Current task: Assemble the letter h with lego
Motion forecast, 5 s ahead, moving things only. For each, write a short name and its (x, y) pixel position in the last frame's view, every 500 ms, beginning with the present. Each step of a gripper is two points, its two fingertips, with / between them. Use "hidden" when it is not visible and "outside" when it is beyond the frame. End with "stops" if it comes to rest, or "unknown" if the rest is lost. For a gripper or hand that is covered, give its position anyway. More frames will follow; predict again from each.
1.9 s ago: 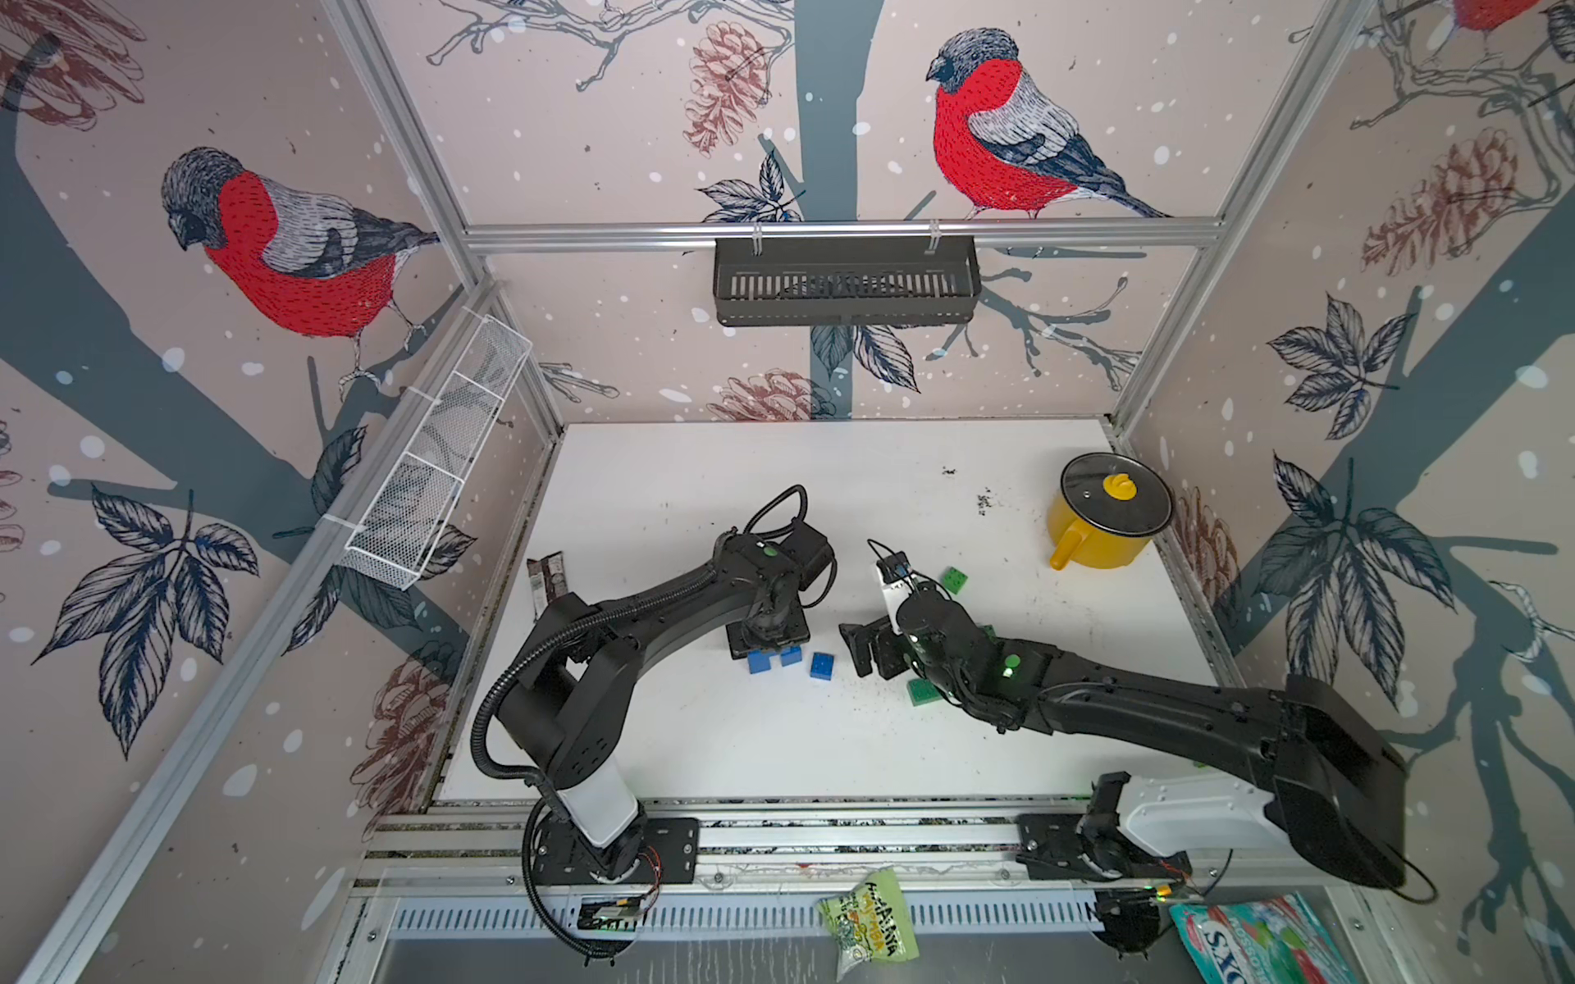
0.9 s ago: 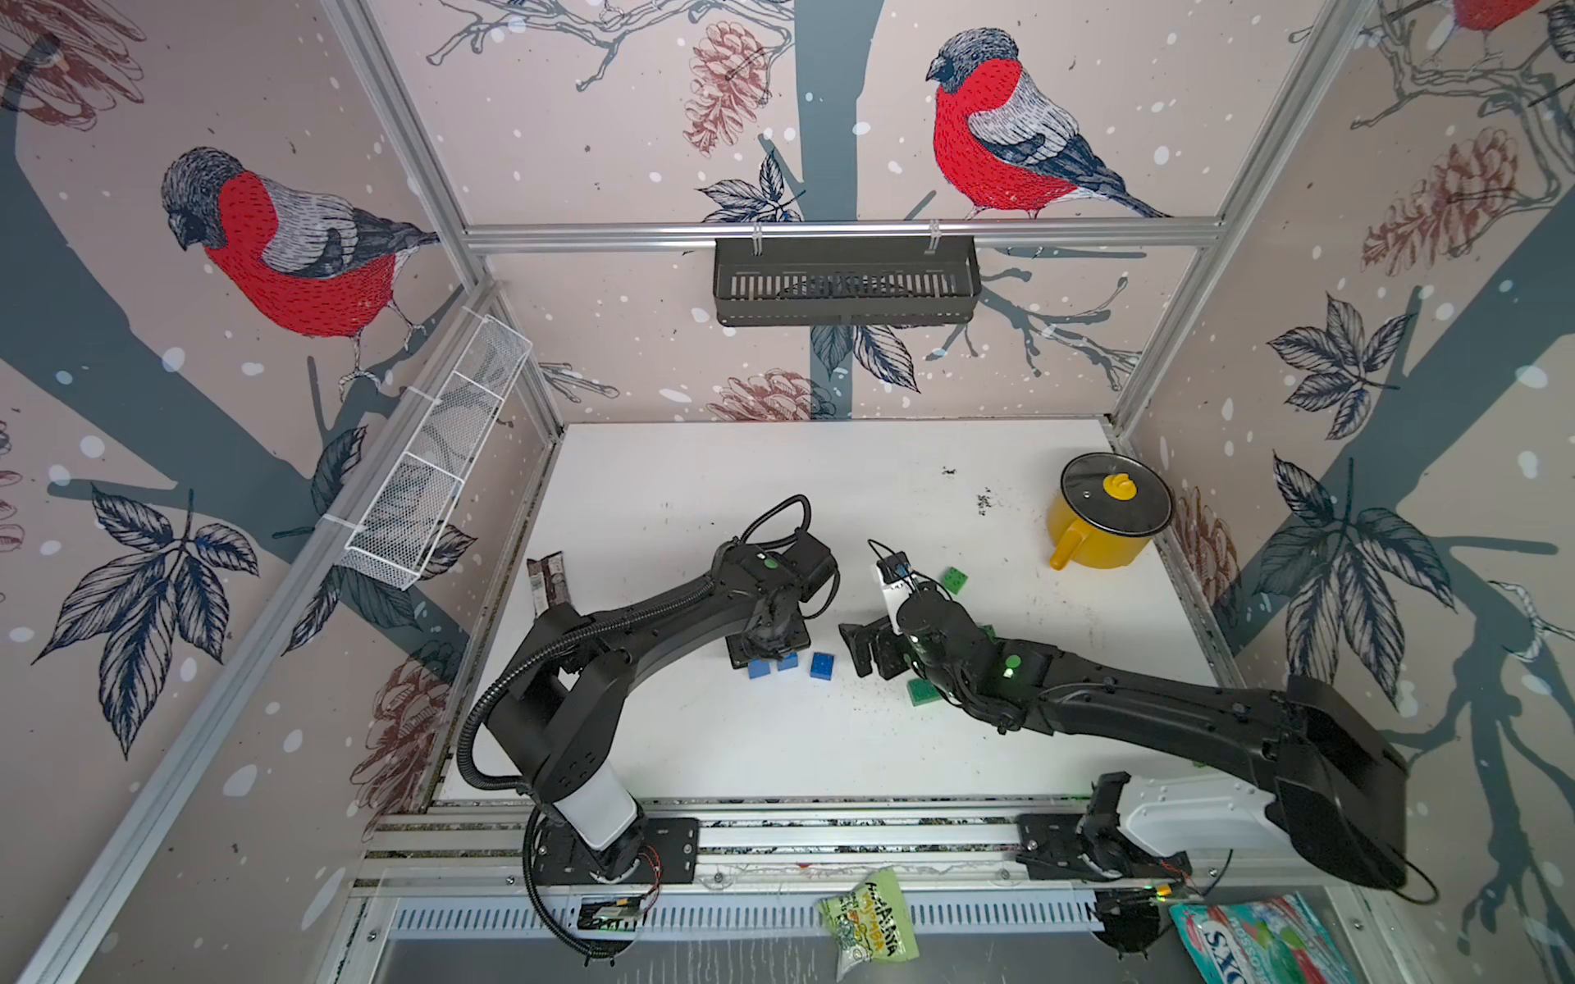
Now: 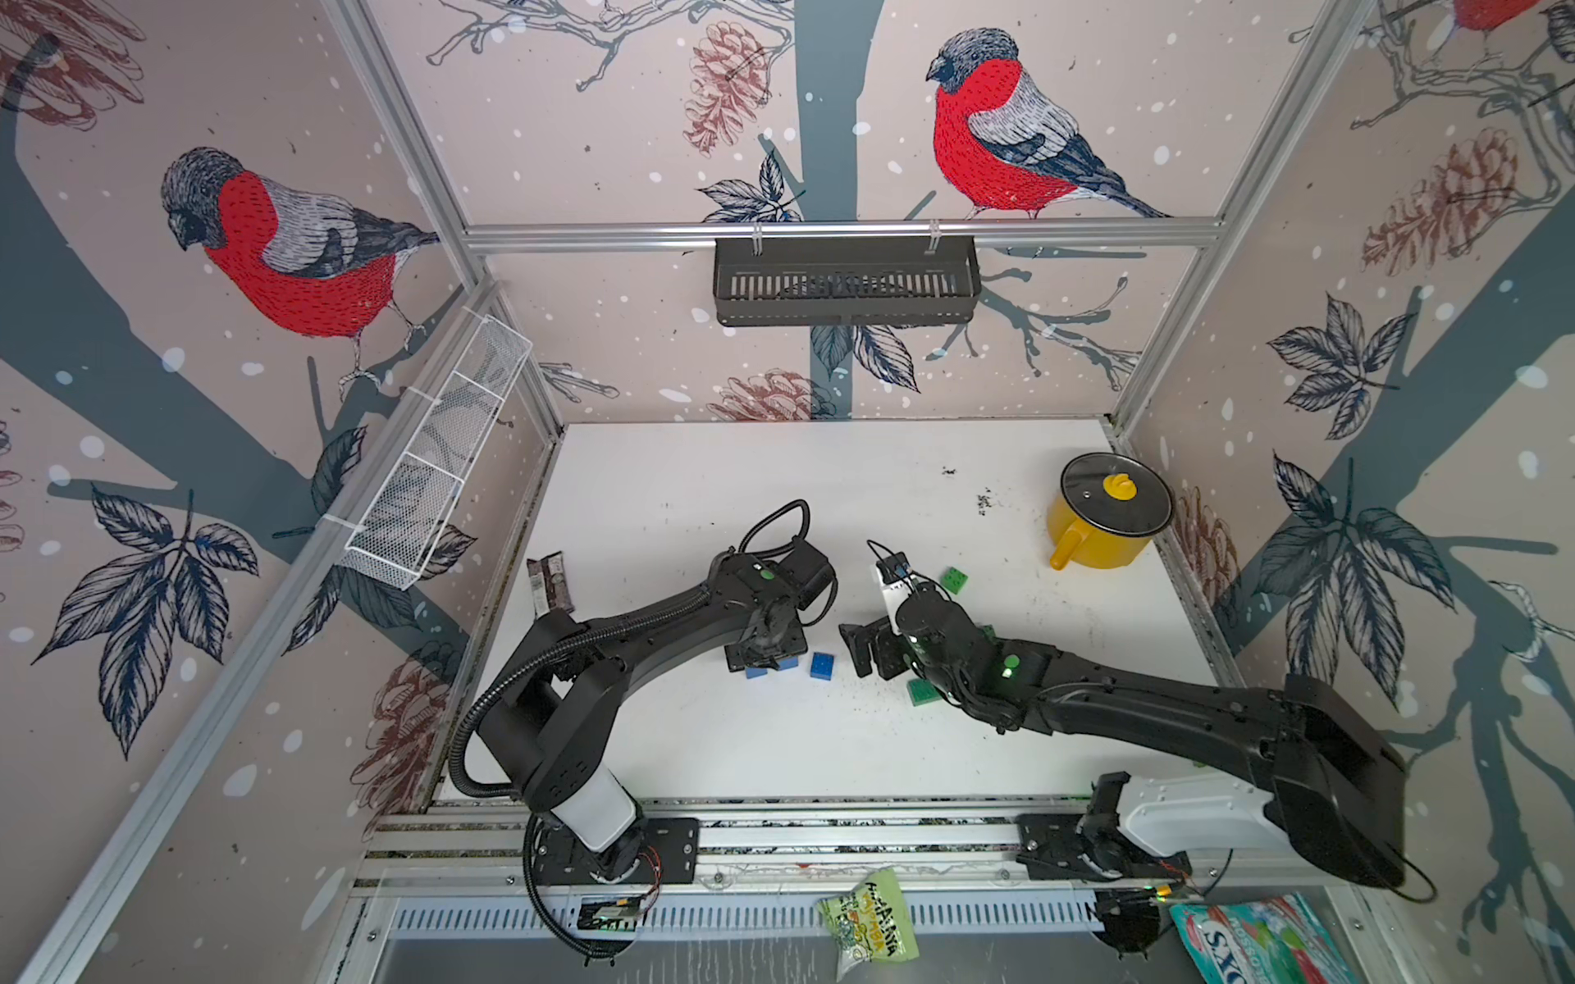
robot's left gripper: (743, 660)/(783, 649) (749, 651)/(791, 648) (745, 654)/(793, 656) (739, 624)/(798, 624) (687, 591)/(749, 588) (683, 579)/(735, 578) (693, 579)/(739, 579) (702, 579)/(738, 578) stops

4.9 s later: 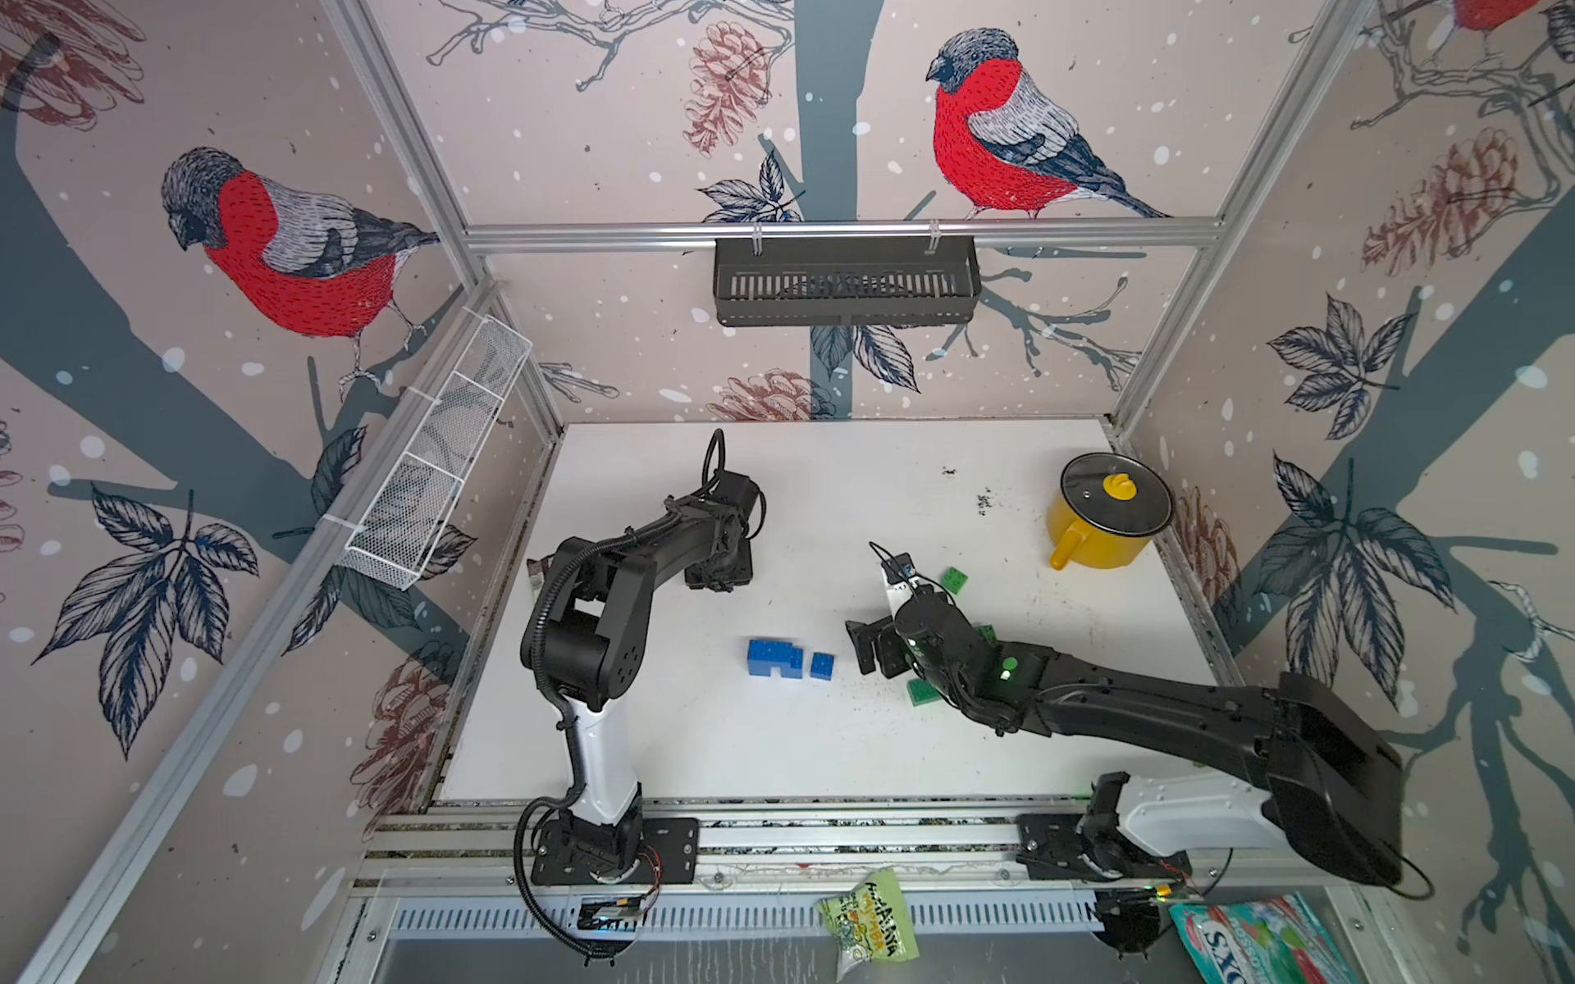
robot's left gripper: (706, 579)/(735, 576) (708, 582)/(732, 579) (710, 582)/(729, 580) (716, 584)/(737, 582) (739, 630)/(762, 629) (748, 662)/(771, 661) (747, 652)/(769, 652) stops

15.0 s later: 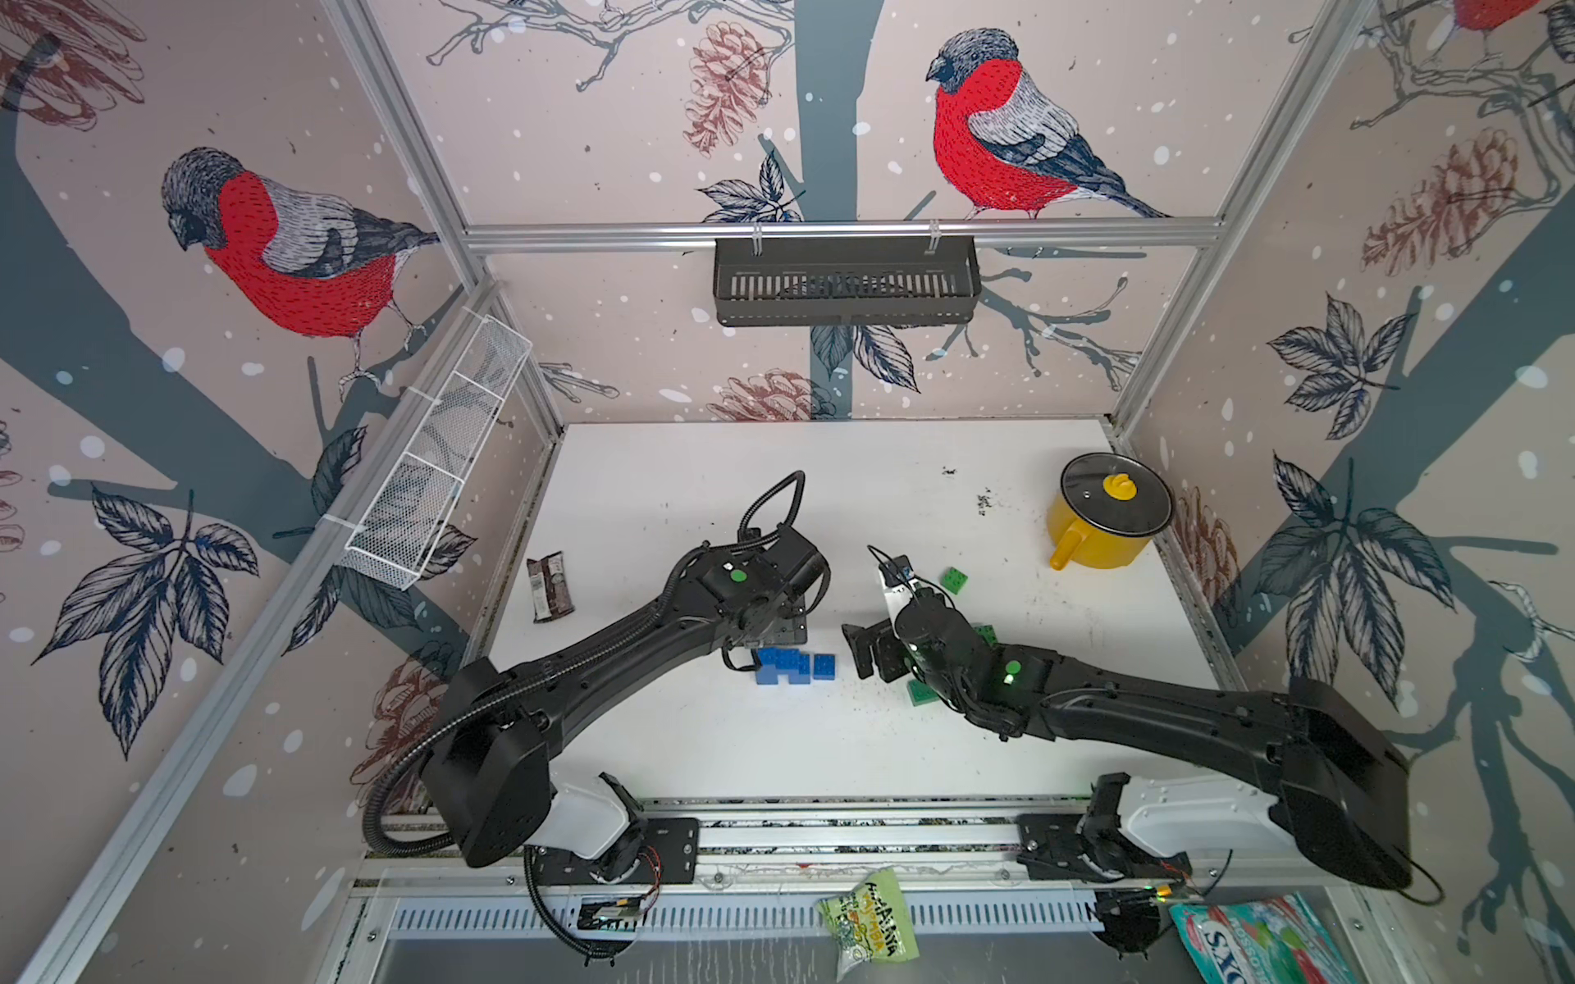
robot's left gripper: (722, 624)/(786, 621) (633, 596)/(703, 579) (614, 594)/(685, 577) (622, 594)/(693, 579) (622, 594)/(693, 579) (622, 594)/(693, 580) (623, 594)/(694, 580) (625, 594)/(696, 580) (621, 592)/(692, 577) (585, 592)/(657, 566) (582, 593)/(654, 567)
robot's right gripper: (844, 628)/(901, 602) (804, 655)/(859, 643) (809, 646)/(860, 651) (811, 649)/(856, 656) (811, 657)/(852, 661) (812, 662)/(847, 663) (813, 663)/(839, 663) (815, 664)/(837, 664) (816, 652)/(837, 652) (753, 643)/(776, 641) (750, 650)/(772, 649)

